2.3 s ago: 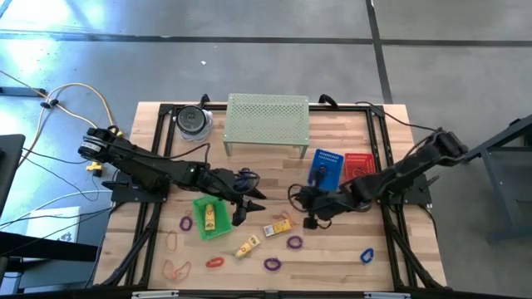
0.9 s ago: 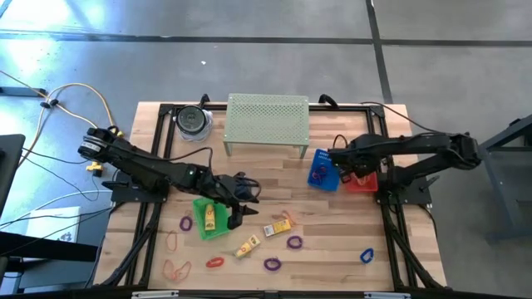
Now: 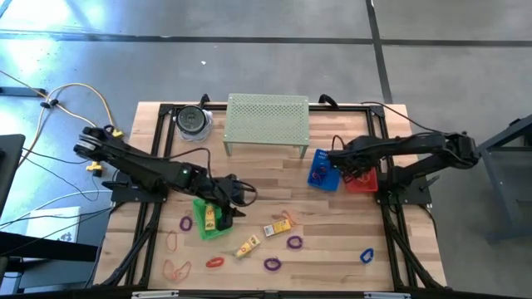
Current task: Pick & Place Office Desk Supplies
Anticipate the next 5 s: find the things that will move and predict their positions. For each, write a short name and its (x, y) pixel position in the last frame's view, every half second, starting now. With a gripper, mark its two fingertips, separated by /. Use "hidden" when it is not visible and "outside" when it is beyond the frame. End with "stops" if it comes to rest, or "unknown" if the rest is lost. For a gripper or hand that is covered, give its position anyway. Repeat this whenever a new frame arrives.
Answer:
purple hair tie: (186, 223) (186, 223) hidden hidden hidden hidden hidden hidden hidden hidden (232, 194)
robot's left gripper: (247, 205)/(246, 215) (210, 201)/(213, 210) (183, 208)/(188, 217) (179, 215)/(184, 223) (177, 215)/(182, 224) (179, 215)/(183, 223) (180, 216)/(185, 223) (182, 220)/(182, 221) (178, 227)/(178, 227) (191, 226)/(191, 227) (232, 191)/(232, 191)
robot's right gripper: (361, 168)/(369, 162) (352, 151)/(361, 147) (317, 157)/(323, 149) (302, 200)/(300, 188) (296, 212)/(294, 200) (295, 213)/(292, 201) (295, 214)/(292, 202) (295, 214)/(292, 203) (306, 235)/(300, 224) (297, 233)/(292, 222) (274, 205)/(276, 194)

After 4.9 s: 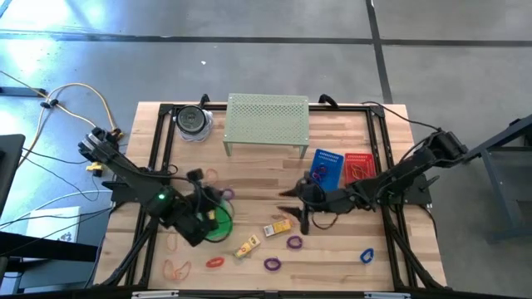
purple hair tie: (228, 194) (247, 195) (256, 194) (259, 191) (261, 190) (267, 189) (307, 175) (319, 173) hidden hidden (327, 179)
robot's left gripper: (223, 192)/(223, 192) (248, 190)/(248, 190) (251, 190)/(251, 190) (254, 187)/(254, 188) (257, 187)/(257, 187) (260, 190)/(261, 200) (258, 198)/(259, 211) (257, 204)/(256, 217) (256, 208)/(255, 221) (252, 209)/(251, 222) (262, 212)/(262, 225)
robot's right gripper: (277, 207)/(278, 196) (267, 197)/(269, 187) (261, 202)/(263, 192) (260, 196)/(262, 186) (261, 191)/(261, 191) (264, 191)/(264, 191) (307, 178)/(307, 178) (331, 170)/(331, 170) (331, 168)/(332, 167) (324, 166)/(332, 160) (314, 164)/(321, 155)

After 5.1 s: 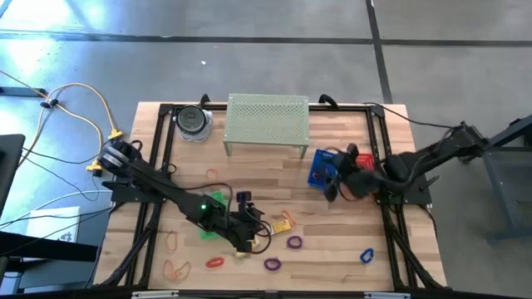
small yellow box: (278, 228) (278, 228) (278, 228) (278, 228) (278, 228) (278, 228) (278, 228) (278, 227) (276, 226) (263, 221) (232, 218)
robot's left gripper: (265, 214)/(266, 226) (276, 217)/(277, 229) (276, 214)/(279, 225) (274, 214)/(277, 230) (274, 216)/(278, 237) (275, 216)/(279, 236) (274, 216)/(279, 235) (275, 221)/(277, 232) (275, 221)/(277, 230) (267, 216)/(269, 226) (228, 215)/(233, 222)
robot's right gripper: (313, 170)/(319, 160) (306, 193)/(311, 182) (305, 206)/(309, 194) stops

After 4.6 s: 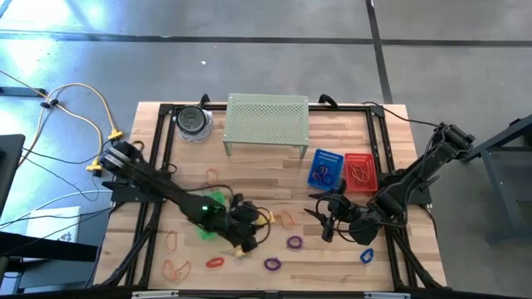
small yellow box: (260, 220) (227, 217) (211, 213) (212, 212) (216, 216) stops
robot's left gripper: (261, 217)/(263, 226) (220, 215)/(226, 221) (209, 214)/(217, 217) (208, 210)/(216, 213) (206, 208)/(219, 213) (206, 187)/(217, 195) (202, 164)/(211, 174) (202, 169)/(211, 178) (202, 168)/(211, 175) (204, 163)/(214, 170) (201, 167)/(210, 173)

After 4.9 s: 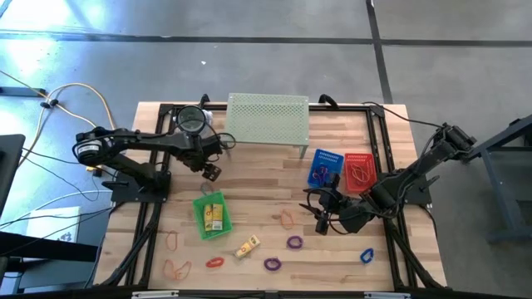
orange rubber band: hidden hidden hidden hidden hidden hidden hidden (242, 173) (263, 184) stops
robot's left gripper: (200, 166)/(209, 172) (201, 166)/(210, 172) (201, 167)/(211, 173) (203, 171)/(209, 174) (204, 171)/(206, 172) (207, 171)/(207, 171) (210, 165)/(210, 165) (244, 165)/(244, 165) (264, 178)/(264, 178) (264, 174)/(264, 174) (264, 173)/(264, 173)
robot's right gripper: (299, 203)/(303, 192) (299, 203)/(303, 191) (299, 203)/(303, 191) (299, 203)/(303, 191) (299, 203)/(303, 191) (299, 204)/(303, 191) (299, 203)/(303, 191) (290, 190)/(295, 179) (274, 196)/(278, 186) (263, 191)/(266, 183) (262, 188)/(265, 177)

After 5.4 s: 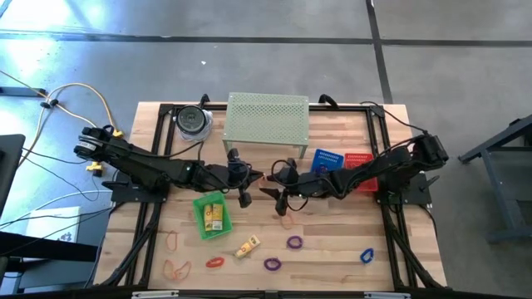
orange rubber band: (263, 179) (263, 180) (263, 184) (269, 182) (307, 177) (323, 176) (340, 175) (357, 174) (358, 175) (359, 175) hidden
robot's left gripper: (264, 173)/(264, 173) (264, 174)/(264, 174) (264, 176)/(264, 179) (262, 182)/(264, 196) (255, 190)/(256, 204) (246, 193)/(246, 206) (239, 194)/(239, 207) (229, 194)/(229, 206) (223, 197)/(223, 209) stops
robot's right gripper: (260, 189)/(263, 180) (261, 188)/(261, 188) (261, 188)/(261, 188) (268, 186)/(268, 186) (308, 178)/(308, 178) (352, 170)/(352, 170) (365, 171)/(365, 171) (364, 176)/(364, 176) (362, 177)/(364, 176) (361, 176)/(370, 170) (366, 213)/(375, 207)

